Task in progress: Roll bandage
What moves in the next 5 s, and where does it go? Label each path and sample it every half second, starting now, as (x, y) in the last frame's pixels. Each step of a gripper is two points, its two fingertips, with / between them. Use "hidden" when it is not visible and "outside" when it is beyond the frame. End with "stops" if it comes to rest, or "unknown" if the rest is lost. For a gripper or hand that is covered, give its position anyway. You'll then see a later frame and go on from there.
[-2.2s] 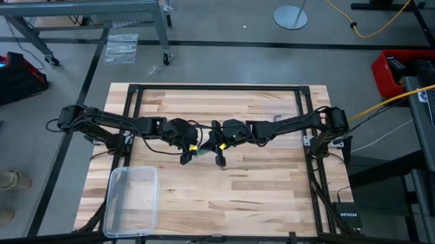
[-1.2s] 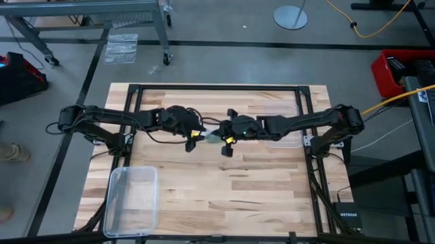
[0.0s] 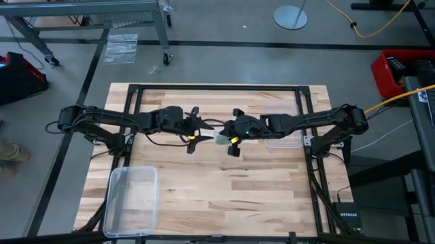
green bandage roll in clear bag: (224, 138) (221, 140) (221, 139) (221, 138) (222, 139) (220, 143) (218, 147) (220, 147) stops
robot's left gripper: (214, 129)/(213, 137) (214, 128)/(213, 135) (214, 131)/(214, 132) (212, 133)/(212, 133) (211, 134)/(211, 134) (211, 134)/(211, 134) (211, 134)/(211, 135) (211, 139)/(211, 140) stops
robot's right gripper: (220, 133)/(220, 133) (216, 135)/(216, 135) (216, 134)/(216, 134) (217, 132)/(217, 132) (215, 133)/(216, 132) (214, 136)/(215, 129) (212, 142)/(214, 134) (212, 141)/(214, 133) (212, 140)/(213, 139) stops

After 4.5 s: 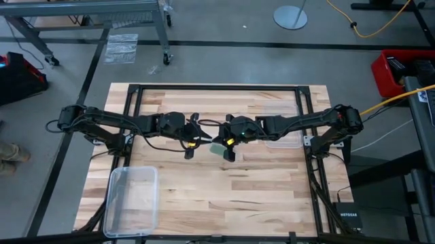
green bandage roll in clear bag: (221, 148) (222, 148) (222, 150) (222, 150) (226, 150) (227, 150) (226, 149) (223, 150) (223, 149) (224, 142) (227, 139)
robot's right gripper: (213, 141)/(213, 141) (214, 141)/(214, 141) (213, 141)/(213, 141) (213, 141)/(213, 141) (212, 139)/(212, 139) (211, 139)/(211, 139) (212, 139)/(212, 139) (210, 139)/(210, 139) (210, 133)/(210, 133) (216, 122)/(216, 122) (220, 120)/(220, 120)

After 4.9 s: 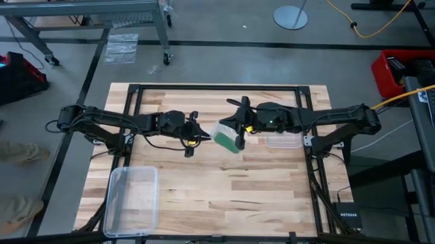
green bandage roll in clear bag: (226, 140) (227, 138) (228, 137) (228, 140) (228, 142) (227, 143) (215, 135) (183, 142) (147, 156) (126, 171) (130, 176)
robot's left gripper: (211, 138)/(210, 139) (213, 134)/(213, 135) (213, 126)/(214, 130) (216, 131)/(215, 140) (217, 134)/(216, 138) (217, 139)/(217, 139) (205, 130)/(205, 130) (173, 133)/(173, 133) (139, 147)/(139, 147) (125, 162)/(125, 162) (133, 162)/(133, 163)
robot's right gripper: (220, 120)/(220, 120) (221, 122)/(221, 122) (222, 126)/(222, 126) (222, 128)/(222, 128) (219, 131)/(219, 131) (218, 130)/(218, 129) (219, 119)/(219, 114) (232, 124)/(232, 117) (236, 133)/(235, 127) (235, 133)/(235, 127) (232, 135)/(232, 129)

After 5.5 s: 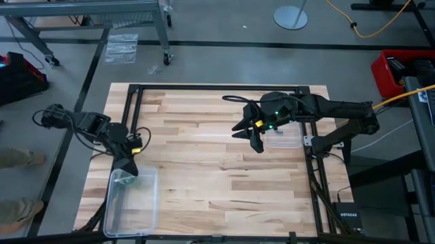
robot's left gripper: (138, 173)/(138, 176) (163, 161)/(162, 165) (192, 132)/(192, 139) (215, 136)/(215, 142) (230, 127)/(231, 133) (245, 129)/(245, 134) (257, 131)/(257, 137) (267, 131)/(267, 136) (268, 134)/(269, 139) (266, 135)/(267, 140) (268, 140)/(268, 146)
robot's right gripper: (232, 136)/(232, 130) (244, 132)/(244, 125) (267, 114)/(269, 108) (277, 121)/(279, 115) (281, 130)/(285, 126) (286, 137)/(289, 133) (284, 139)/(288, 136) (280, 136)/(284, 133) (272, 132)/(276, 129) (268, 131)/(271, 129) (285, 133)/(289, 132)

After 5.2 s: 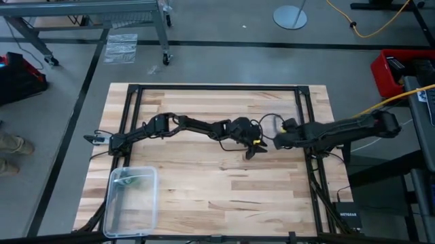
clear box with grey handle: (281, 125) (275, 125) (265, 132) (254, 138) (250, 141) (244, 143) (236, 145) (230, 145) (226, 146) stops
robot's left gripper: (268, 146)/(267, 151) (266, 155)/(265, 159) (253, 170)/(251, 171) (235, 171)/(234, 171) (225, 155)/(225, 155) (194, 143)/(194, 143) (188, 152)/(188, 152) (196, 154)/(196, 154) (202, 152)/(202, 152) (208, 148)/(208, 148) (210, 143)/(210, 143)
robot's right gripper: (284, 136)/(289, 134) (276, 144)/(280, 142) (259, 154)/(263, 152) (250, 159)/(253, 156) (246, 161)/(249, 158) (241, 161)/(244, 158) (225, 164)/(228, 161) (210, 169)/(211, 166) (218, 154)/(219, 150) (246, 158)/(249, 154) (249, 150)/(252, 146)

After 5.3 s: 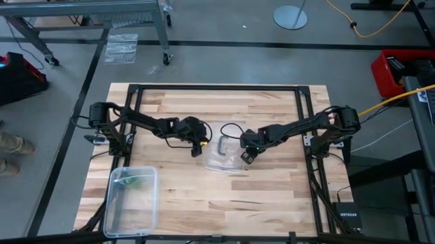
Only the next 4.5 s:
clear box with grey handle: (226, 147) (223, 146) (220, 146) (217, 147) stops
robot's left gripper: (209, 141)/(209, 141) (205, 142)/(206, 142) (203, 146)/(203, 147) (203, 148)/(203, 148) (208, 142)/(208, 142) (190, 135)/(190, 135) (192, 142)/(192, 142) (195, 144)/(195, 144) stops
robot's right gripper: (249, 152)/(252, 149) (244, 152)/(247, 149) (236, 151)/(239, 149) (221, 150)/(223, 147) (229, 145)/(232, 142) (240, 146)/(244, 143) (240, 149)/(243, 146) (234, 151)/(237, 148) (234, 150)/(235, 150) (233, 150)/(233, 150)

